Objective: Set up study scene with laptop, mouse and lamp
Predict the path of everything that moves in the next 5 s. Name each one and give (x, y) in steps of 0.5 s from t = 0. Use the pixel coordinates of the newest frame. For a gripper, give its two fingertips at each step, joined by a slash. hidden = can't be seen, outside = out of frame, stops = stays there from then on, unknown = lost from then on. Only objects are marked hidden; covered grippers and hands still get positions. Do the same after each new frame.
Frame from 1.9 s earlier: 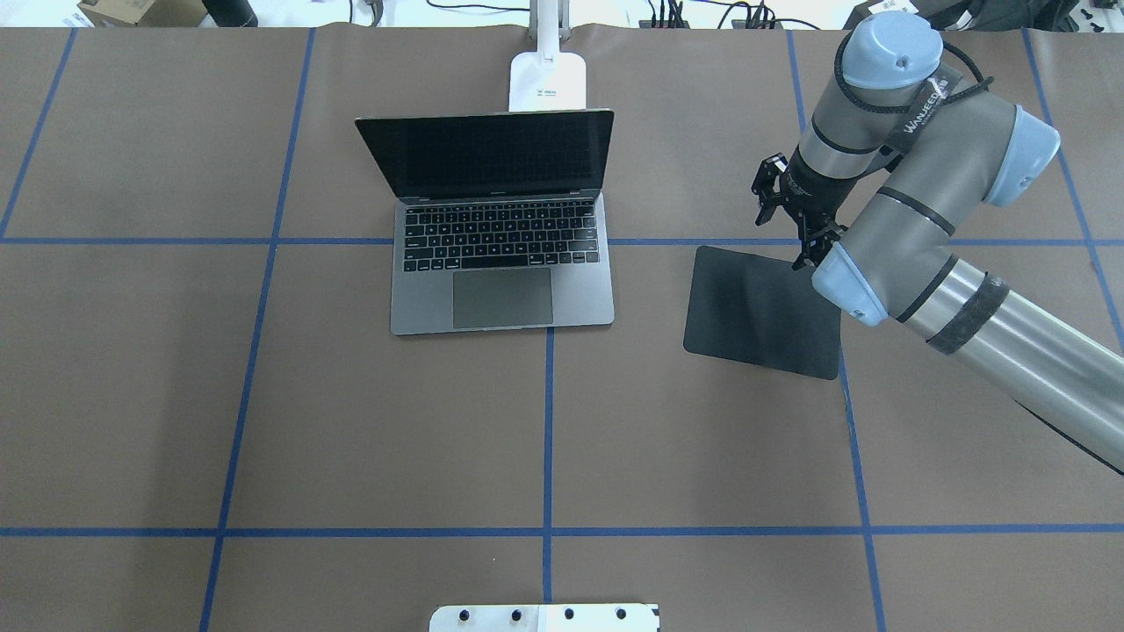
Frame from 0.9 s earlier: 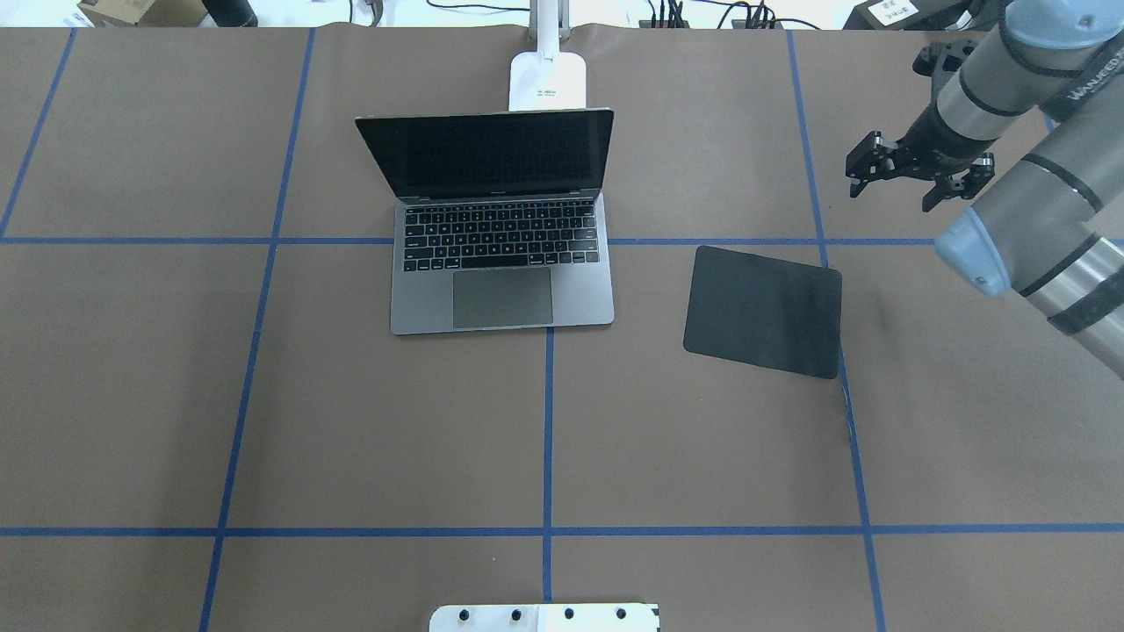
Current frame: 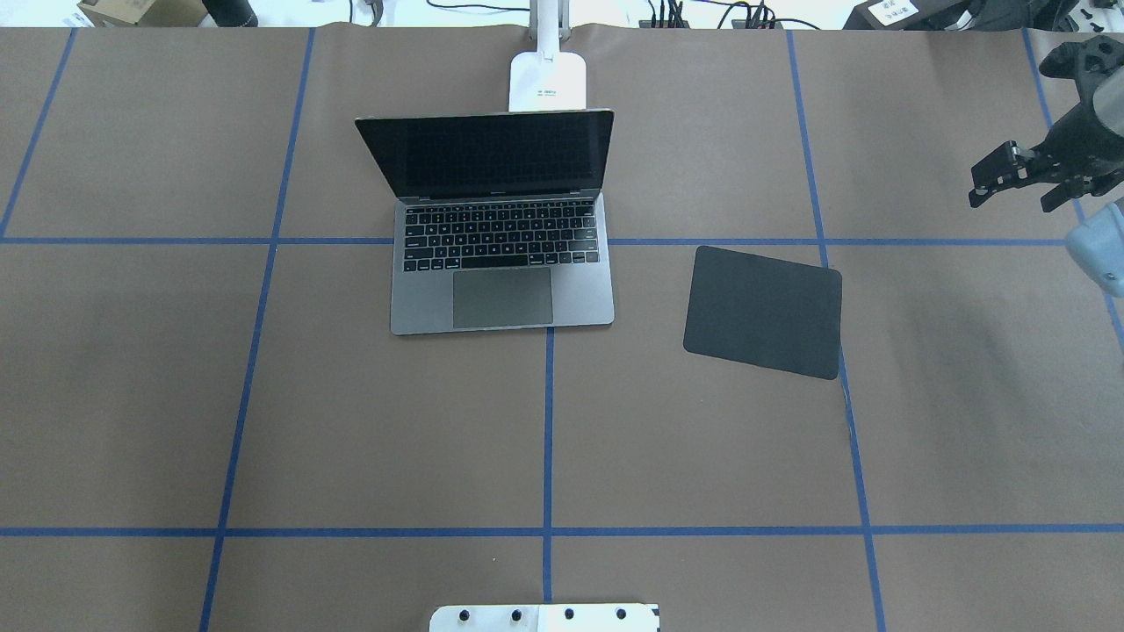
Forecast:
robot's right gripper: (973, 202)/(1040, 206) (981, 209)/(1049, 213) (986, 213)/(1054, 217) stops

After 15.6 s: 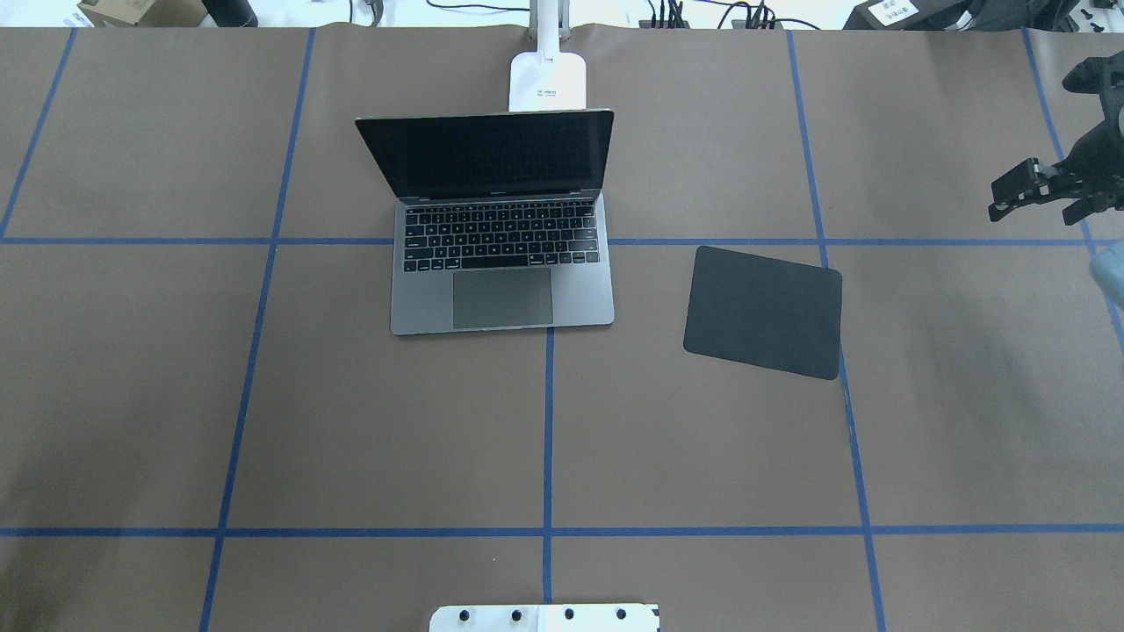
white computer mouse: hidden hidden hidden (53, 621) (106, 588) (178, 532) (262, 458) (321, 411) (377, 375) (437, 344) (503, 321)
robot's left gripper: outside outside outside (35, 626)/(78, 622) (83, 590)/(127, 585) (160, 527)/(205, 520) (244, 455)/(290, 447) (306, 407)/(353, 399) (355, 375)/(404, 366) (417, 343)/(465, 333) (480, 322)/(527, 311)

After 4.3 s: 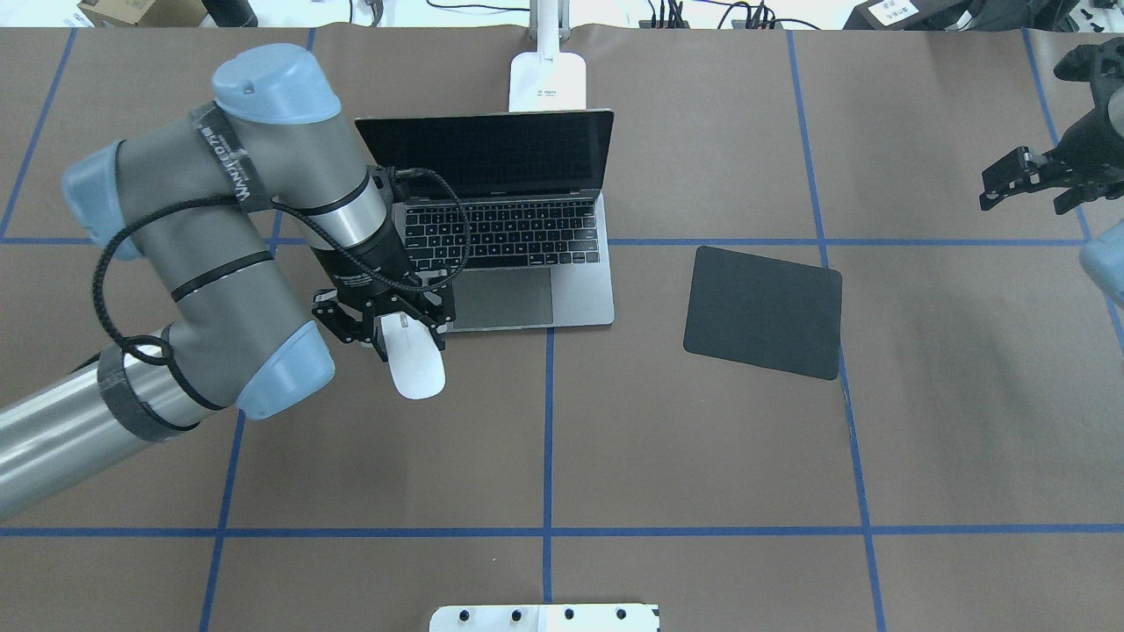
white computer mouse: (411, 355) (475, 330) (550, 321) (613, 318) (659, 318) (692, 313) (720, 317) (744, 327) (753, 327) (744, 317) (736, 311)
robot's left gripper: (388, 357)/(437, 347) (454, 324)/(501, 314) (526, 324)/(573, 313) (588, 321)/(633, 309) (631, 320)/(675, 307) (665, 318)/(707, 304) (695, 312)/(736, 297) (729, 331)/(770, 314) (734, 335)/(775, 317) (726, 322)/(765, 304) (719, 322)/(770, 297)

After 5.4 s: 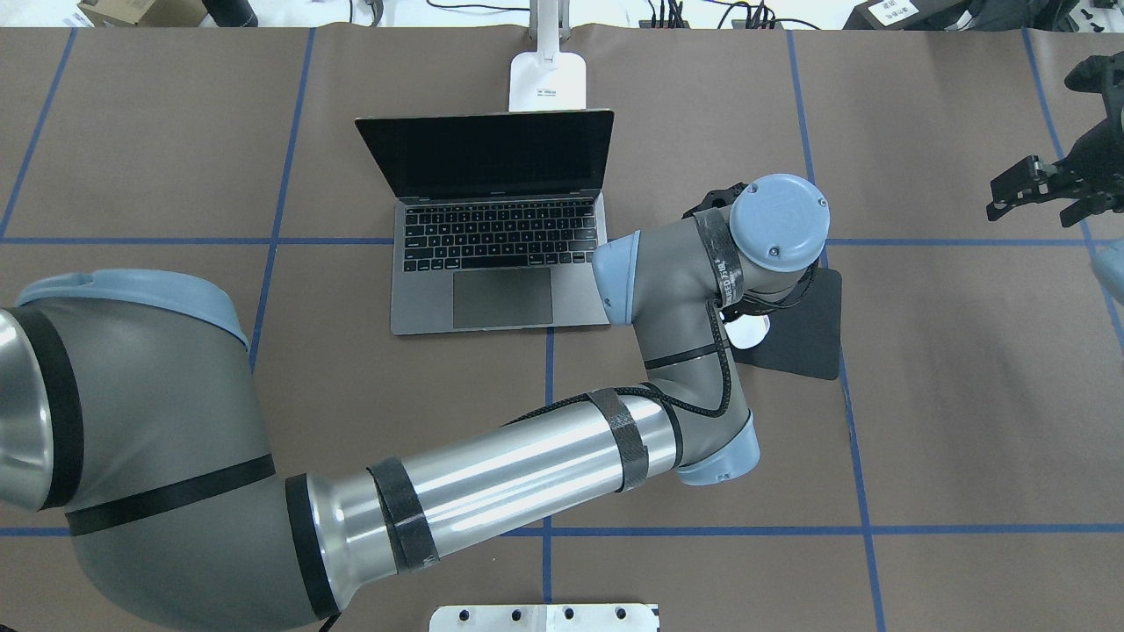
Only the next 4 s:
robot's left gripper: (718, 320)/(771, 292) (723, 316)/(782, 285) (703, 323)/(770, 293) (533, 308)/(606, 294) (319, 252)/(391, 258) (79, 182)/(152, 201) outside outside outside
robot's right gripper: (991, 214)/(1060, 220) (990, 213)/(1059, 218) (989, 209)/(1058, 214) (989, 207)/(1057, 212) (998, 205)/(1067, 210) (1082, 209)/outside outside outside outside

